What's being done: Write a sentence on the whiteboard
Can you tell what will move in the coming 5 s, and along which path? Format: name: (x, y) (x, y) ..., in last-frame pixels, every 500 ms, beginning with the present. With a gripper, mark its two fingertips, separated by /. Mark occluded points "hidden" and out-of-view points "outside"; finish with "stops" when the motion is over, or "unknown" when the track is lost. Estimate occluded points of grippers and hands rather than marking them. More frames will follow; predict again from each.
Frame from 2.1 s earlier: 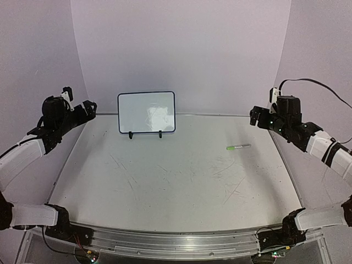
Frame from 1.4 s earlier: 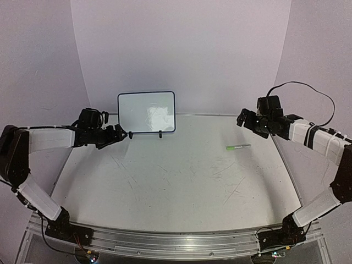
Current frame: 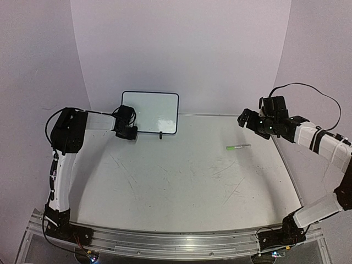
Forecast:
blue-framed whiteboard: (150, 113) (154, 124) (158, 135) (163, 143) (169, 149) (175, 153) (179, 154) stops
white marker pen: (240, 146) (240, 146) (240, 146) (240, 146) (240, 146) (240, 146) (240, 146) (240, 146) (241, 148) (247, 149) (231, 129)
green marker cap: (230, 148) (230, 148) (230, 148) (230, 148) (230, 148) (230, 148) (230, 148) (231, 148) (232, 150) (243, 159) (233, 145)
left gripper: (135, 134)/(130, 132) (140, 147)/(136, 145) (145, 160)/(141, 158) (150, 169)/(146, 168) (155, 175)/(151, 174) (159, 180)/(155, 179) (162, 182)/(158, 181) (166, 185)/(161, 184) (174, 180)/(170, 178) (180, 156)/(178, 154) (206, 154)/(205, 151)
right gripper: (238, 120)/(240, 117) (235, 126)/(238, 123) (233, 132)/(235, 128) (231, 138)/(234, 134) (231, 141)/(234, 137) (234, 140)/(236, 136) (237, 143)/(234, 135) (242, 148)/(236, 139) (244, 149)/(243, 146) (245, 147)/(247, 145) (229, 122)/(230, 120)

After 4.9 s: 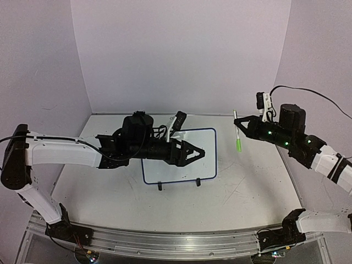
white marker pen: (237, 129) (209, 127) (199, 127) (190, 135) (190, 140) (189, 144) (189, 148) stops
green marker cap: (238, 145) (211, 145) (198, 146) (181, 152) (179, 156) (177, 159) (176, 163) stops
left gripper: (205, 155)/(204, 152) (212, 152)/(210, 148) (206, 152)/(204, 147) (187, 158)/(186, 155) (184, 162)/(183, 158) (181, 166)/(181, 162) (180, 170)/(179, 166) stops
right gripper: (234, 123)/(235, 120) (207, 120)/(208, 118) (197, 119)/(199, 117) (194, 132)/(196, 129) (187, 142)/(188, 138) (183, 149)/(183, 144) (184, 155)/(183, 147) (183, 158)/(181, 150) (181, 158)/(180, 152) stops

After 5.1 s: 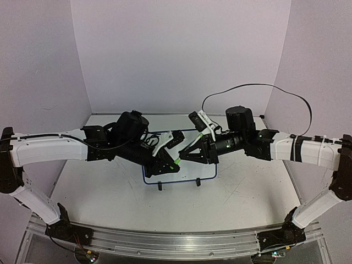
white marker pen: (189, 147) (189, 146) (192, 140) (195, 136) (192, 137) (192, 137) (203, 132) (222, 122) (219, 124) (213, 132) (209, 133)
green marker cap: (175, 163) (175, 162) (177, 155) (178, 149) (177, 152) (176, 152) hidden hidden hidden hidden hidden
left gripper: (179, 170)/(179, 167) (179, 169)/(178, 166) (180, 165)/(175, 154) (182, 160)/(176, 150) (183, 154)/(182, 150) (183, 154)/(182, 150) (160, 153)/(159, 151) (118, 153)/(116, 152) (110, 166)/(107, 165) (111, 168)/(108, 167) (112, 169)/(107, 167)
right gripper: (180, 157)/(179, 152) (179, 156)/(179, 151) (182, 148)/(182, 144) (184, 143)/(184, 139) (182, 145)/(182, 141) (182, 145)/(182, 142) (192, 138)/(193, 135) (212, 126)/(213, 122) (209, 128)/(210, 124) (204, 136)/(204, 133) (201, 138)/(200, 134)

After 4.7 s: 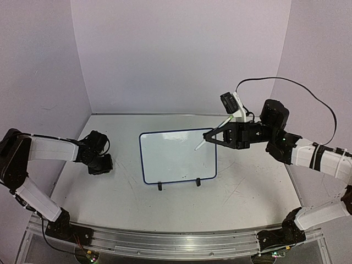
blue-framed whiteboard: (179, 156) (179, 156) (179, 156) (179, 156) (179, 156) (182, 153) (185, 151) stops
white marker pen: (213, 133) (207, 132) (208, 130) (213, 127) (224, 122) (217, 128) (210, 134) (194, 138) (172, 139) (169, 139) (169, 140)
left gripper: (111, 169)/(108, 168) (112, 168)/(107, 167) (132, 176)/(127, 175) (162, 189)/(158, 184) (167, 185)/(161, 183) (159, 174)/(155, 172) (152, 163)/(149, 160) (147, 154)/(145, 151) (151, 157)/(150, 154) (155, 155)/(154, 152) (157, 153)/(156, 150)
right gripper: (204, 138)/(203, 134) (198, 138)/(198, 134) (199, 135)/(199, 132) (204, 131)/(205, 128) (214, 126)/(215, 122) (207, 133)/(209, 129) (200, 139)/(202, 135) (185, 142)/(187, 139) (163, 142)/(166, 139) (160, 141)/(163, 138) (161, 141)/(163, 138)

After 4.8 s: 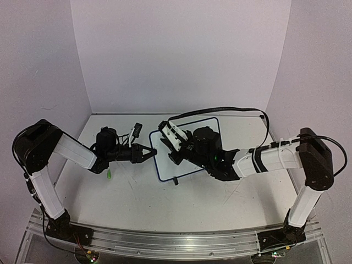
white marker pen: (169, 139) (168, 141) (168, 142) (167, 142) (167, 143) (167, 144) (167, 146) (168, 149) (168, 151) (171, 152) (174, 151)
right gripper: (161, 140)/(163, 137) (161, 141)/(164, 139) (161, 142)/(164, 140) (161, 142)/(163, 139) (160, 143)/(163, 140) (160, 144)/(163, 141) (161, 146)/(163, 143) (161, 149)/(164, 146) (162, 151)/(165, 148) (164, 151)/(167, 148) (167, 150)/(170, 147)

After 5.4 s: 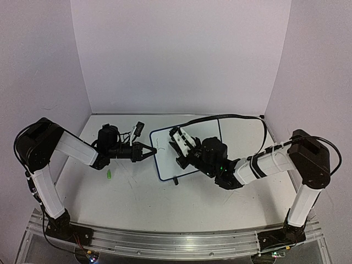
white marker pen: (176, 145) (174, 144) (174, 144) (172, 144) (173, 146) (174, 148) (177, 149) (177, 147) (176, 143) (174, 145) (184, 140)
right gripper: (169, 144)/(172, 141) (166, 143)/(169, 141) (167, 143)/(170, 140) (165, 143)/(168, 141) (165, 145)/(168, 143) (166, 147)/(169, 145) (170, 147)/(173, 145) (170, 145)/(173, 143) (169, 141)/(172, 139) (167, 144)/(169, 142) (177, 138)/(179, 136)

